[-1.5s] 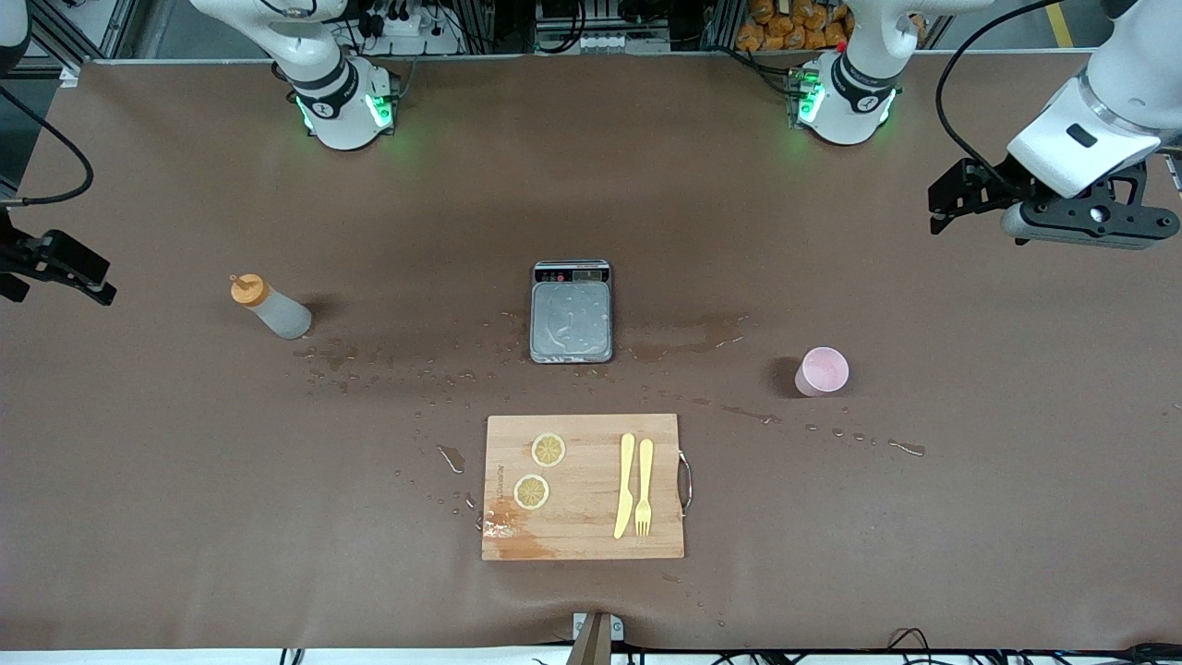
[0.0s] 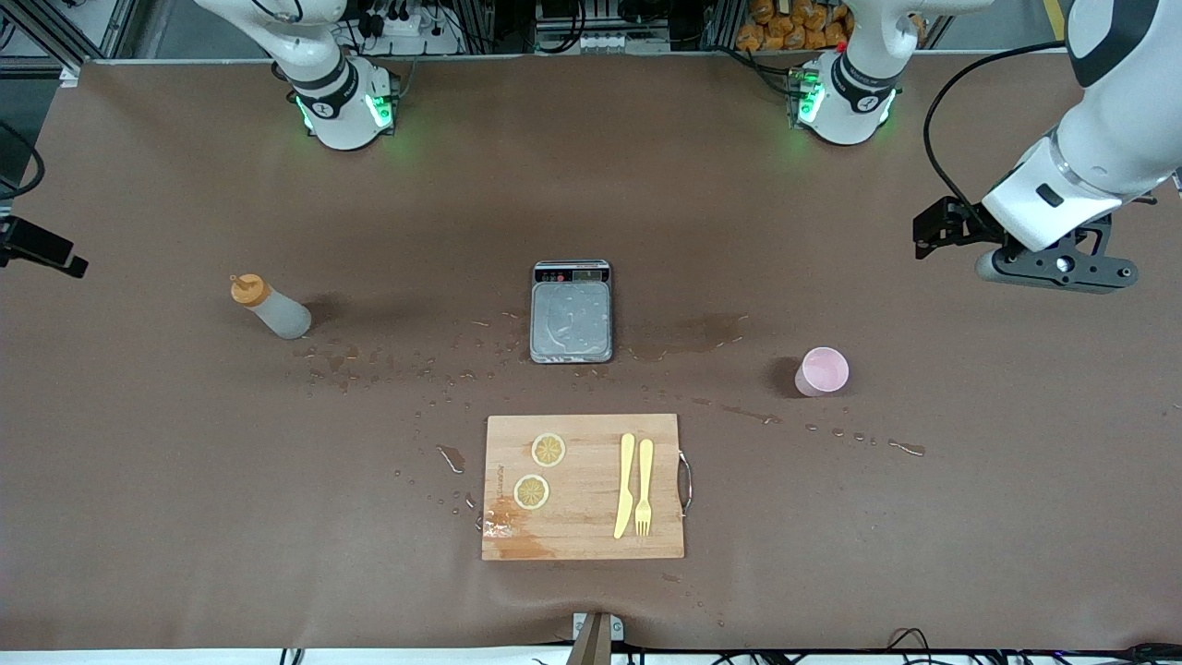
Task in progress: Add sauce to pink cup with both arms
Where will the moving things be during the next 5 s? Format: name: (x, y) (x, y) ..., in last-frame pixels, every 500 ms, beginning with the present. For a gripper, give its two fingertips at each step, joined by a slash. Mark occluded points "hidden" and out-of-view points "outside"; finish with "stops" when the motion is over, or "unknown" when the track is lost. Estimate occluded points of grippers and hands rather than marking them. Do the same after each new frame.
pink cup: (822, 371) (822, 371) (822, 371) (822, 371) (822, 371) (822, 368) (816, 361) (777, 354) (693, 323) hidden hidden
robot's left gripper: (921, 253)/(994, 262) (896, 291)/(964, 299) (854, 350)/(912, 358) (835, 363)/(887, 377) (824, 360)/(874, 375) (827, 363)/(849, 371) (837, 371)/(840, 371) (791, 358)/(793, 359) (688, 321)/(691, 321) (612, 310)/(614, 310) (589, 310)/(591, 311)
robot's right gripper: (11, 260)/(82, 270) (23, 249)/(67, 273) (73, 243)/(89, 282) (112, 246)/(112, 290) (163, 245)/(155, 290) (227, 272)/(220, 316) (254, 282)/(247, 326) (273, 286)/(269, 330) (285, 289)/(282, 329) (285, 302)/(284, 325) (278, 304)/(279, 329)

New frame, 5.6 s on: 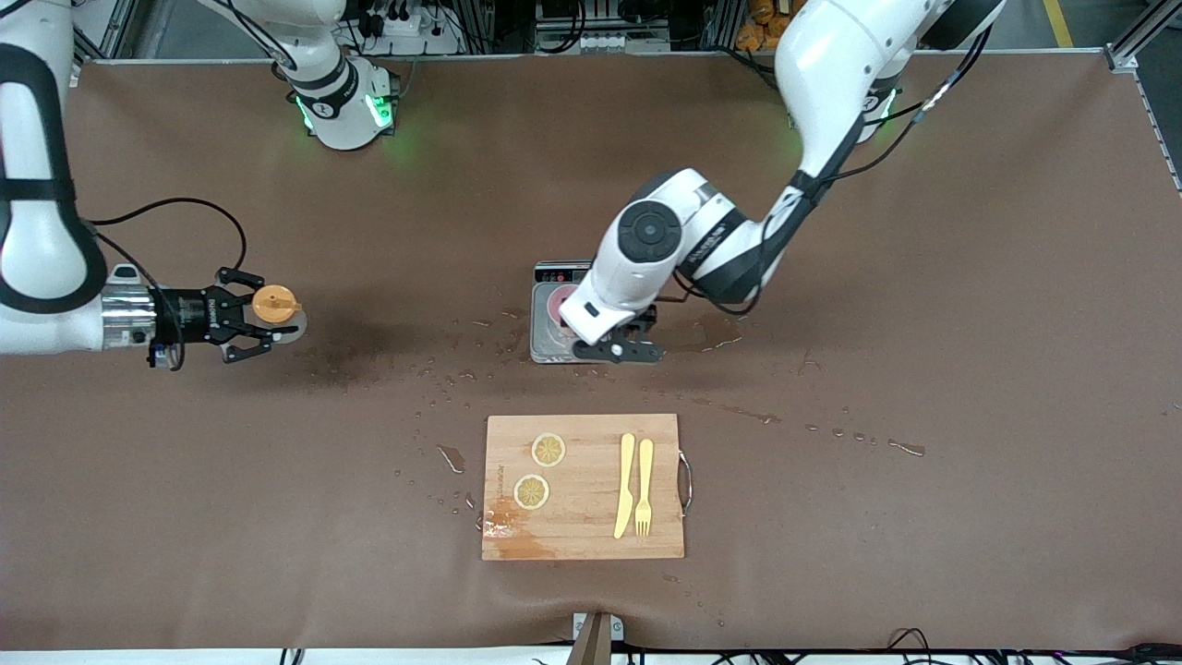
sauce bottle with orange cap: (279, 312) (324, 307) (387, 301) (446, 297) (482, 296) (495, 298) (494, 302) (476, 309) (440, 311) (380, 305) (325, 301)
robot's left gripper: (579, 329)/(620, 331) (697, 354)/(760, 346) (828, 305)/(900, 299) (929, 245)/(1009, 248) (968, 205)/(1051, 210) (963, 205)/(1042, 210) (954, 203)/(1032, 210) (951, 205)/(1029, 211) (939, 204)/(1017, 212) (924, 207)/(1001, 215) (915, 207)/(993, 216)
robot's right gripper: (295, 300)/(298, 327) (326, 295)/(328, 323) (381, 291)/(381, 319) (445, 284)/(442, 311) (467, 285)/(465, 310) (463, 289)/(461, 312) (469, 292)/(468, 313) (461, 304)/(461, 326) (429, 303)/(429, 326) (375, 300)/(377, 323) (301, 290)/(303, 313)

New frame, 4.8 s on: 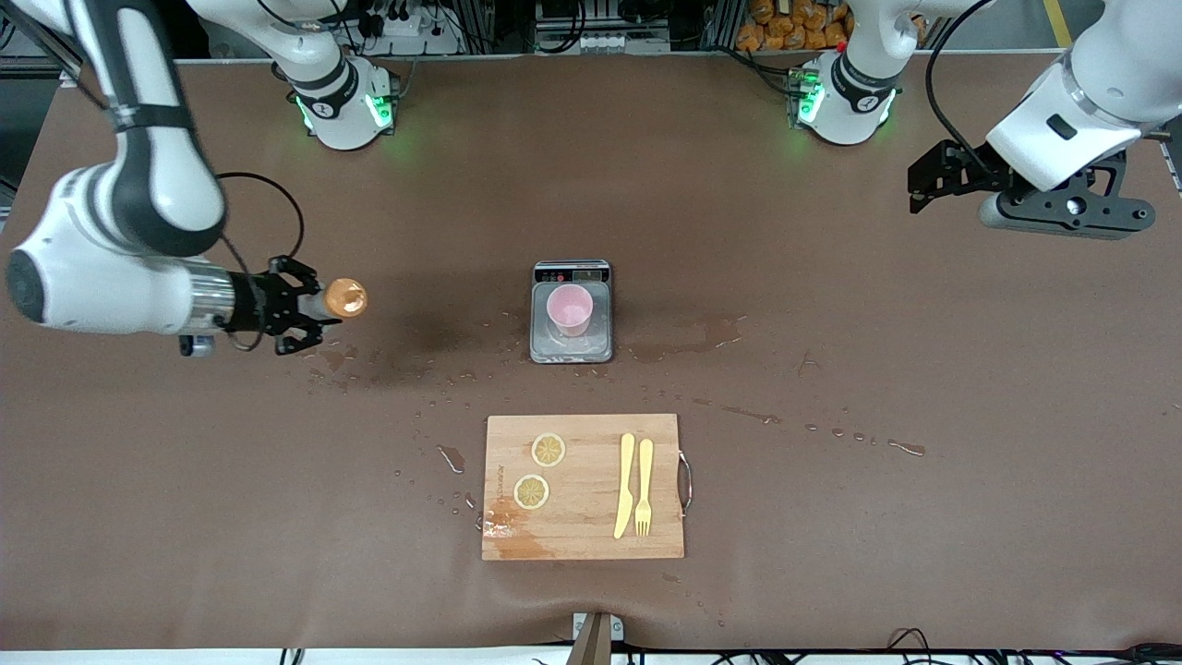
sauce bottle with orange cap: (336, 301) (311, 301) (286, 301) (268, 303) (266, 308) stops
robot's right gripper: (338, 298)/(340, 321) (267, 286)/(269, 308) (262, 285)/(264, 305) (290, 291)/(291, 309) (282, 295)/(285, 327) (250, 292)/(256, 337) (188, 290)/(206, 333) (172, 297)/(204, 336) (161, 301)/(213, 330) (94, 298)/(162, 307) (68, 290)/(142, 292)

